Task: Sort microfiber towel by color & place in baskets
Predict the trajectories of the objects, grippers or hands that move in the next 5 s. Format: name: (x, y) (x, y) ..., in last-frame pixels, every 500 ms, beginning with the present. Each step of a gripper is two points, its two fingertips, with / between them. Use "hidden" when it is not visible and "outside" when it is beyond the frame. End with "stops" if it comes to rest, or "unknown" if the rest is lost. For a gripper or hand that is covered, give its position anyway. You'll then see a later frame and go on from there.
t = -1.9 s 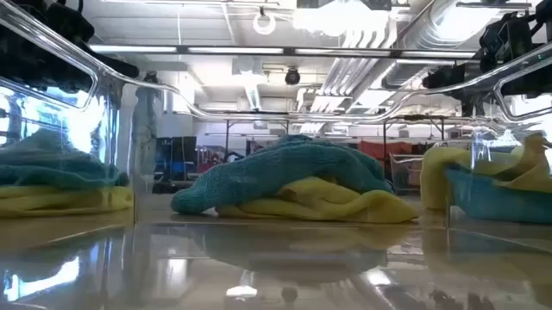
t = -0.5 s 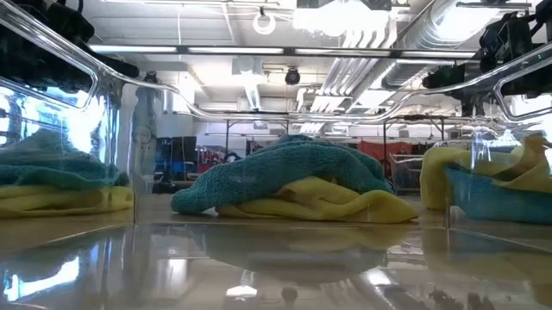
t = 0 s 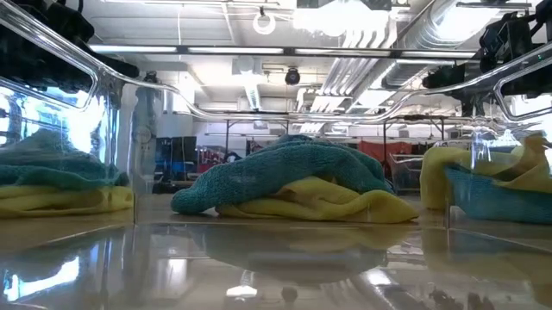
fluffy teal towel: (47, 164) (47, 164) (47, 164) (47, 164) (47, 164) (47, 164) (47, 164) (47, 169) (47, 166) (74, 93) (152, 17)
left gripper: (138, 71)/(135, 75) (140, 69)/(136, 73) (143, 72)/(140, 77) (151, 75)/(144, 80) (151, 80)/(140, 85) (122, 94)/(100, 94) (92, 108)/(60, 103) (60, 151)/(22, 148) (43, 136)/(33, 136) outside outside

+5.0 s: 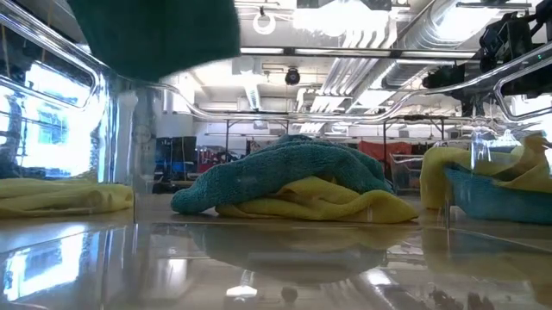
fluffy teal towel: (152, 17) (255, 24) (283, 140) (282, 184) (286, 188) (292, 189) stops
left gripper: outside outside outside (310, 96)/(289, 99) (328, 101)/(289, 102) (349, 108)/(289, 105) outside outside (140, 21)/(100, 19) (162, 54)/(125, 56) (177, 76)/(156, 79)
right gripper: (423, 81)/(428, 85) (423, 81)/(428, 85) (423, 81)/(428, 85) (423, 81)/(428, 85) (423, 81)/(428, 85) (423, 81)/(428, 85) (423, 81)/(428, 85) (423, 81)/(428, 85) (423, 81)/(428, 85) (425, 60)/(430, 65) (425, 73)/(432, 76)

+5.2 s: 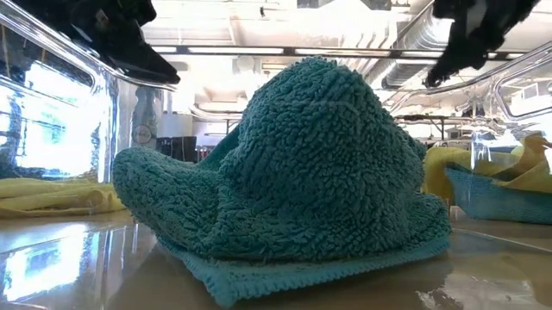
yellow towel: (492, 171) (492, 171) (492, 171) (483, 158) (457, 120) (432, 81) (422, 65) (443, 93) (465, 121) (474, 146) (460, 165)
right gripper: (425, 83)/(433, 85) (502, 86)/(512, 86) (519, 122)/(537, 124) (528, 148)/(550, 152) outside outside outside outside outside (468, 93)/(476, 93) (444, 135)/(452, 135)

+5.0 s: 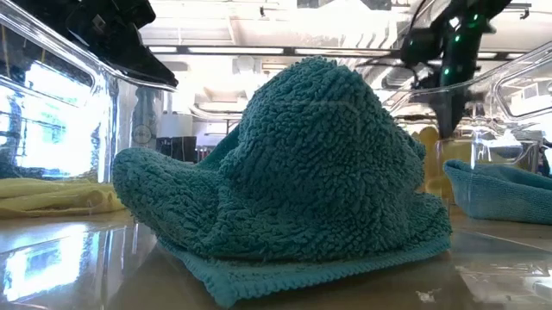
yellow towel: (459, 166) (452, 177) stops
left gripper: (177, 84)/(171, 86) (177, 84)/(171, 86) (176, 85)/(170, 88) (177, 86)/(170, 89) (178, 87)/(171, 90) (202, 64)/(170, 76) (257, 60)/(239, 69) (305, 76)/(270, 90) (297, 92)/(272, 100) (289, 107)/(275, 110) (285, 116)/(276, 116)
right gripper: (442, 138)/(450, 138) (438, 162)/(447, 162) (430, 162)/(457, 162) (438, 140)/(468, 139) (446, 119)/(480, 117) (443, 111)/(455, 114) stops

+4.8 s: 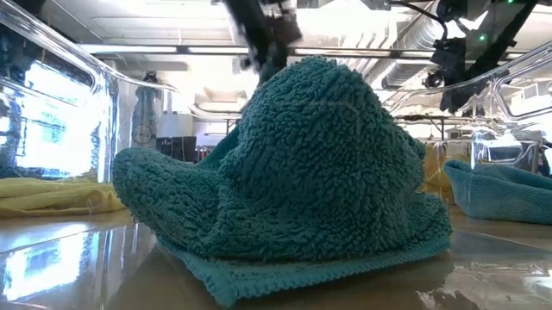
fluffy teal towel: (292, 185) (292, 185) (292, 185) (292, 185) (291, 187) (291, 194) (291, 200) stops
blue woven towel: hidden hidden hidden (245, 9) (280, 45) (322, 78) (332, 97) (332, 98) (329, 91) stops
left gripper: (285, 116)/(276, 116) outside outside outside outside outside (298, 74)/(271, 74) (306, 74)/(265, 74) (328, 56)/(246, 56) (246, 43)/(203, 43) (193, 69)/(167, 72)
right gripper: (442, 109)/(453, 112) (443, 110)/(455, 113) (445, 111)/(457, 114) (447, 112)/(459, 115) (447, 112)/(459, 115) (447, 112)/(459, 115) (447, 112)/(459, 115) (447, 112)/(459, 115) (447, 112)/(459, 115) (431, 105)/(447, 108) (367, 89)/(394, 95)

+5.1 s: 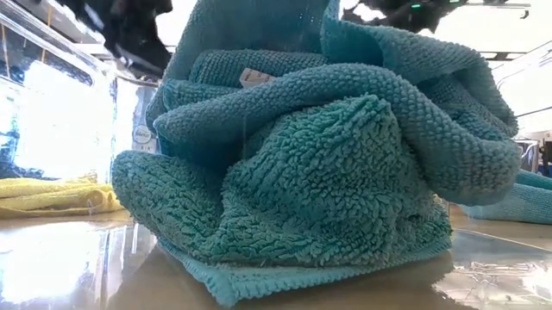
yellow towel: hidden hidden hidden hidden (453, 99) (463, 120) hidden hidden hidden hidden hidden
left gripper: (183, 74)/(160, 77) (160, 86)/(142, 90) (148, 90)/(134, 91) (155, 92)/(141, 95) (164, 90)/(150, 95) (173, 83)/(160, 90) (178, 75)/(166, 82) stops
right gripper: (354, 86)/(384, 93) (306, 155)/(345, 159) (315, 185)/(328, 185) (328, 127)/(337, 127) (387, 83)/(396, 83) (436, 92)/(444, 92) (441, 128)/(449, 128) (432, 145)/(450, 145) (426, 131)/(456, 131) (429, 113)/(458, 114) (436, 121)/(461, 123)

